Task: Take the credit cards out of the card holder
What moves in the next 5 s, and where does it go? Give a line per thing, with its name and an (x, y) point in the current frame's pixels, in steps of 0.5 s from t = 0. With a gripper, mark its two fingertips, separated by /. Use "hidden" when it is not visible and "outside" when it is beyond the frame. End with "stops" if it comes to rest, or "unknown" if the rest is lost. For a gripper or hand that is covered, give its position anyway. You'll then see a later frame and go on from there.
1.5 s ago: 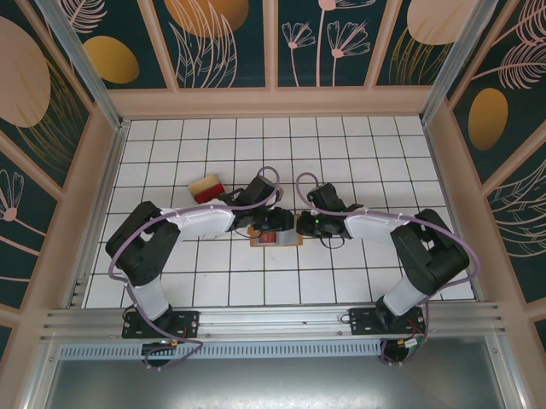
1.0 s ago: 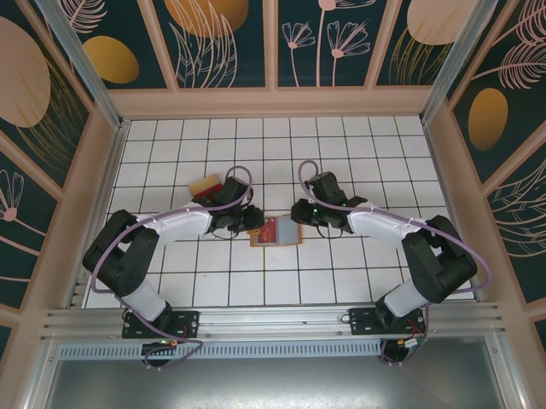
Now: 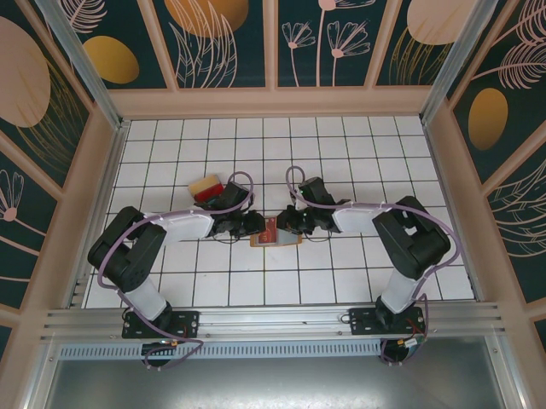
red credit card: (267, 230) (267, 230) (268, 230) (270, 230) (273, 229) (282, 225) (291, 210) (289, 200) (287, 197) (285, 197) (264, 182)
robot's left gripper: (260, 227)/(265, 226) (260, 227)/(265, 226) (262, 226)/(265, 226) (262, 226)/(264, 226) (262, 227)/(264, 226) (262, 226)/(264, 226) (262, 216)/(272, 212) (277, 199)/(284, 194) (281, 197)/(285, 194) (281, 193)/(281, 193) (265, 177)/(265, 177)
robot's right gripper: (275, 225)/(278, 226) (274, 228)/(276, 229) (274, 228)/(274, 228) (280, 227)/(281, 227) (280, 226)/(280, 226) (291, 223)/(291, 223) (296, 209)/(296, 209) (297, 193)/(297, 193) (295, 194)/(295, 194) (295, 195)/(300, 197) (293, 195)/(308, 200)

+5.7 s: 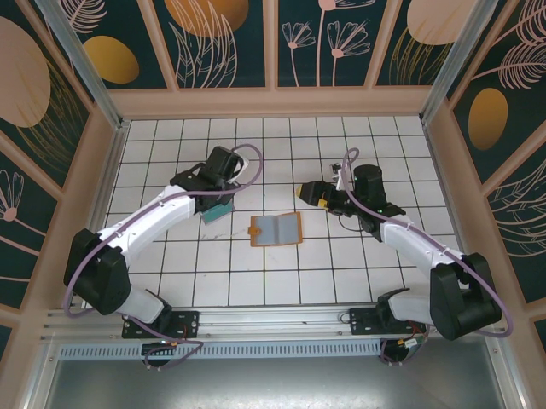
robot's left gripper: (222, 177)/(223, 178) (212, 183)/(213, 184) (213, 192)/(213, 192) (210, 192)/(211, 193) (209, 189)/(212, 193) (202, 185)/(211, 196) (195, 147)/(225, 161) (215, 167)/(239, 168) (241, 213)/(256, 208) (254, 225)/(267, 220) (256, 227)/(269, 223)
robot's right gripper: (297, 192)/(313, 196) (296, 191)/(311, 194) (296, 190)/(311, 193) (296, 190)/(311, 194) (296, 190)/(311, 194) (296, 190)/(311, 194) (295, 194)/(311, 198) (297, 215)/(306, 216) (295, 226)/(301, 226) stops

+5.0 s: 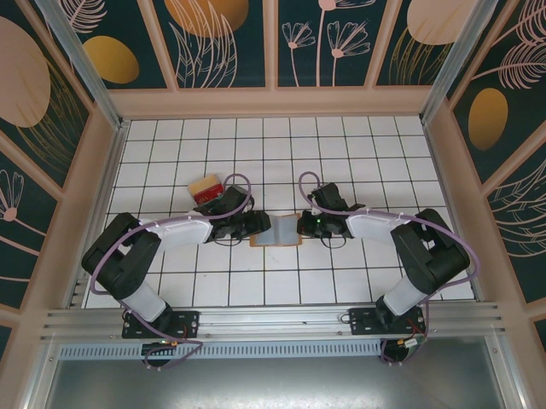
robot's left gripper: (256, 227)/(269, 223) (260, 227)/(273, 222) (269, 224)/(282, 220) (274, 224)/(287, 221) (260, 227)/(275, 224) (254, 225)/(269, 222) (260, 226)/(275, 223) (265, 226)/(281, 223) (254, 223)/(270, 220) (260, 225)/(277, 221) (265, 225)/(285, 221)

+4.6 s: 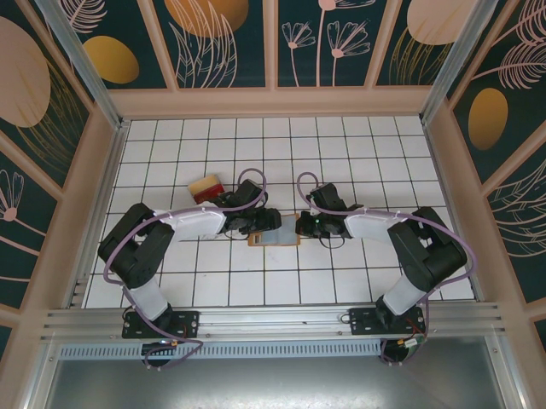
robot's left gripper: (261, 225)/(279, 221) (265, 225)/(287, 220) (264, 220)/(287, 216) (254, 214)/(265, 211) (254, 223)/(259, 222) (258, 224)/(262, 223) stops
robot's right gripper: (296, 229)/(296, 229) (296, 229)/(296, 229) (293, 224)/(300, 225) (287, 216)/(291, 217) (277, 222)/(280, 223) (275, 225)/(277, 225) (273, 225)/(275, 226) (272, 226)/(274, 226) (275, 226)/(275, 226) (280, 225)/(280, 225) (278, 225)/(280, 226)

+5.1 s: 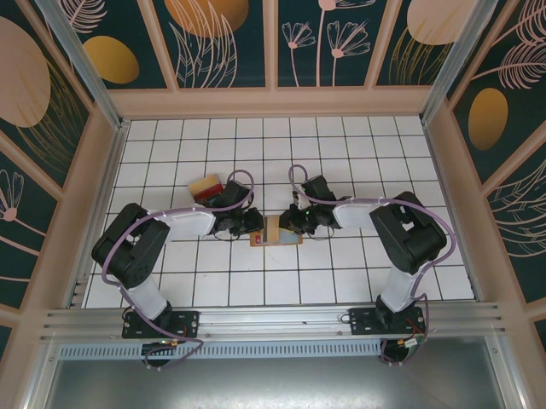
gold credit card with black stripe: (270, 230) (270, 230) (270, 230) (271, 230) (273, 229) (274, 229) (282, 227) (291, 223) (292, 207) (284, 195) (278, 190)
robot's left gripper: (259, 224)/(263, 223) (259, 224)/(262, 223) (260, 223)/(260, 223) (260, 223)/(260, 223) (260, 223)/(260, 223) (260, 223)/(260, 223) (260, 223)/(260, 223) (257, 223)/(261, 222) (260, 201)/(273, 195) (274, 198)/(280, 193) (279, 192)/(279, 192)
robot's right gripper: (277, 225)/(280, 226) (276, 228)/(278, 228) (277, 228)/(277, 228) (281, 226)/(281, 226) (278, 225)/(281, 226) (279, 226)/(280, 226) (288, 226)/(289, 226) (297, 219)/(297, 219) (299, 205)/(300, 205) (291, 191)/(291, 191) (293, 193)/(293, 193)

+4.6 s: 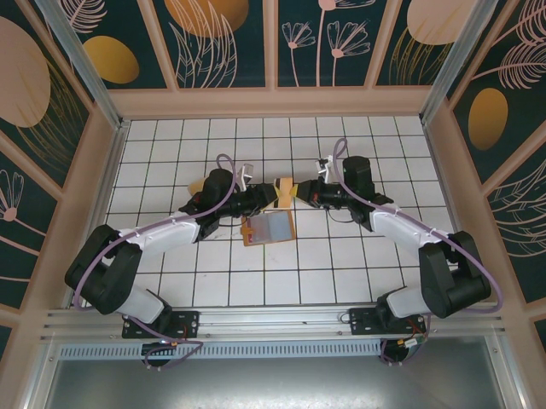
gold credit card with black stripe: (282, 193) (277, 189) (272, 186) hidden hidden hidden hidden hidden hidden hidden (203, 185)
robot's left gripper: (276, 197)/(281, 192) (279, 192)/(279, 192) (266, 184)/(266, 184) (229, 173)/(230, 173) (205, 182)/(205, 182) (203, 179)/(204, 180) (203, 185)/(204, 186) (200, 182)/(206, 188) (185, 174)/(194, 180) (175, 155)/(203, 167) (179, 153)/(210, 152)
robot's right gripper: (291, 191)/(291, 191) (292, 193)/(294, 194) (289, 191)/(302, 198) (291, 193)/(306, 198) (295, 193)/(308, 197) (295, 192)/(308, 196) (295, 192)/(309, 197) (296, 193)/(309, 197) (296, 193)/(309, 197) (296, 193)/(310, 197) (285, 207)/(296, 208)

